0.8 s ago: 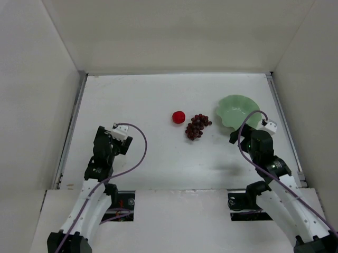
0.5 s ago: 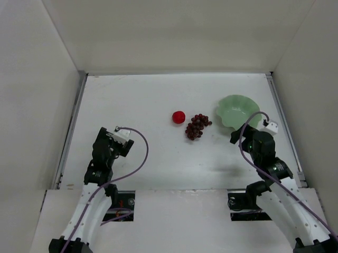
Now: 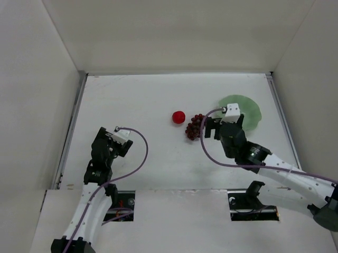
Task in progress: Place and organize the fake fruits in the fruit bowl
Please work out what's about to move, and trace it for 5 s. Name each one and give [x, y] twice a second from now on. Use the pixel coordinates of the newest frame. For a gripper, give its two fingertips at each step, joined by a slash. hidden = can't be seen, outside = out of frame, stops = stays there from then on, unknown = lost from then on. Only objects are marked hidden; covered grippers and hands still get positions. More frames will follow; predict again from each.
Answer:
dark red grape bunch: [197, 126] [197, 126] [196, 123] [214, 103] [236, 115] stops
red apple: [178, 117] [178, 117] [178, 117] [178, 117] [178, 117] [178, 117] [179, 117] [185, 114] [201, 111] [234, 109] [230, 114]
robot's right gripper: [208, 122]/[228, 120] [187, 122]/[204, 126] [193, 126]/[193, 126] [218, 99]/[222, 100] [233, 107]/[249, 114] [169, 107]/[186, 102] [172, 116]/[188, 113] [172, 116]/[183, 115] [215, 94]/[227, 97] [230, 100]/[246, 108] [265, 116]/[278, 130]

